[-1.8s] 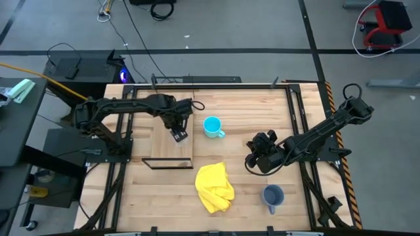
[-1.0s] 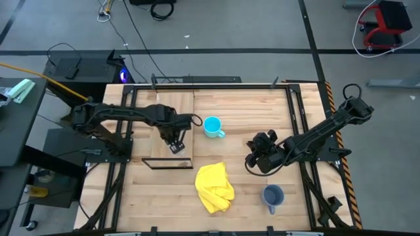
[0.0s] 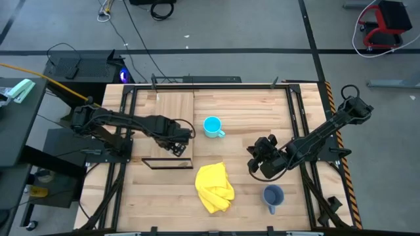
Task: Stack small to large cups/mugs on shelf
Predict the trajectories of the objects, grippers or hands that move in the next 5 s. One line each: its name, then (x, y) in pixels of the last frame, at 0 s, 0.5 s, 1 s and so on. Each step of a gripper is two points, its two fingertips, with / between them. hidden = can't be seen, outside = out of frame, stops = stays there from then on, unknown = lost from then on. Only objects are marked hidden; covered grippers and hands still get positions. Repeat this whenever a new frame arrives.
robot's left gripper: (168, 144)/(168, 144) (167, 144)/(169, 145) (166, 143)/(169, 146) (163, 140)/(167, 143) (158, 118)/(160, 122) (141, 110)/(143, 113) (137, 115)/(139, 116) stops
robot's right gripper: (247, 149)/(248, 147) (247, 149)/(248, 148) (247, 149)/(248, 148) (246, 149)/(248, 148) (241, 140)/(242, 138) (230, 107)/(231, 105) (220, 106)/(221, 105) (216, 118)/(218, 114) (215, 120)/(217, 117) (215, 122)/(216, 119) (214, 118)/(215, 118)

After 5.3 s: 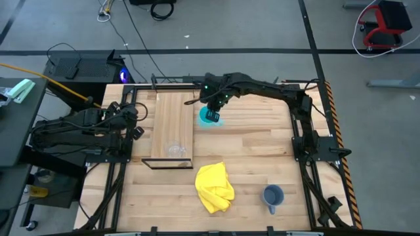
turquoise mug: (209, 117) (202, 115) (192, 122) (188, 125) (187, 126) (185, 126) stops
robot's right gripper: (208, 109)/(209, 109) (201, 106)/(201, 105) (192, 114)/(192, 114) (187, 116)/(187, 116) (186, 117)/(186, 117) (185, 118)/(185, 116) (185, 117)/(185, 116) (184, 119)/(184, 118) (183, 119)/(183, 115) (180, 117)/(180, 113) (191, 112)/(192, 109)

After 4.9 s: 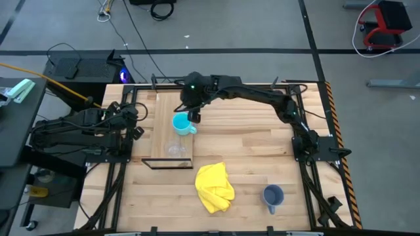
robot's right gripper: (184, 110)/(184, 106) (195, 123)/(195, 122) (193, 120)/(193, 120) (190, 119)/(190, 119) (195, 132)/(195, 132) (193, 132)/(193, 132) (192, 131)/(192, 131) (189, 128)/(189, 128) (191, 120)/(191, 120) (228, 139)/(228, 138) (262, 165)/(265, 163)

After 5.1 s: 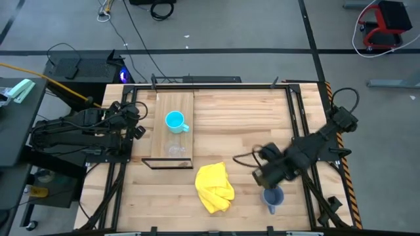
blue-gray mug: (272, 197) (272, 197) (272, 197) (272, 197) (272, 197) (272, 197) (268, 191) (249, 148) (233, 117) (224, 110) (217, 112)
robot's right gripper: (267, 171)/(271, 169) (278, 193)/(283, 191) (279, 192)/(284, 191) (278, 192)/(283, 190) (281, 190)/(286, 188) (279, 192)/(283, 190) (275, 185)/(276, 184) (252, 146)/(253, 146) (239, 106)/(239, 105) (224, 100)/(224, 100) (217, 108)/(217, 107)

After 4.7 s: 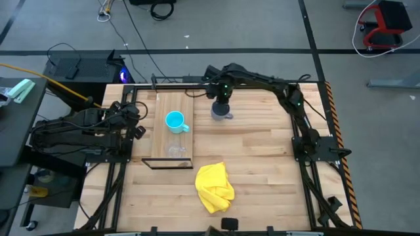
blue-gray mug: (220, 111) (215, 112) (211, 113) (210, 113) (210, 113) (210, 112) (210, 112) (210, 112) (210, 112) (210, 112) (207, 108)
robot's right gripper: (220, 103)/(220, 102) (217, 109)/(217, 108) (212, 109)/(212, 104) (211, 102)/(212, 98) (212, 125)/(213, 122) (217, 128)/(218, 126) (220, 119)/(220, 117) (216, 110)/(217, 108) (215, 100)/(218, 97) (214, 104)/(217, 101) (214, 107)/(216, 103)

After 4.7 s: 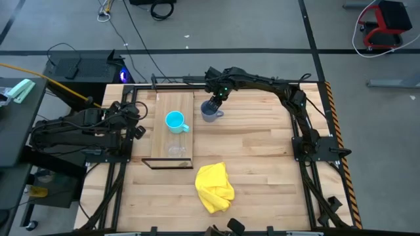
blue-gray mug: (210, 111) (205, 106) (200, 101) (196, 95) (189, 101) (187, 104) (186, 104) stops
robot's left gripper: (139, 116)/(140, 116) (139, 116)/(140, 116) (139, 116)/(140, 116) (139, 116)/(140, 116) (140, 116)/(140, 116) (140, 116)/(140, 116) (140, 116)/(140, 116) (140, 116)/(140, 116) (140, 116)/(140, 116) (140, 116)/(141, 116) (154, 98)/(155, 99)
robot's right gripper: (214, 105)/(217, 101) (214, 106)/(216, 104) (210, 102)/(210, 102) (199, 87)/(199, 87) (191, 93)/(191, 93) (190, 96)/(190, 95) (189, 98)/(189, 98) (187, 98)/(188, 97) (185, 96)/(186, 95) (182, 94)/(184, 91) (191, 90)/(192, 87)

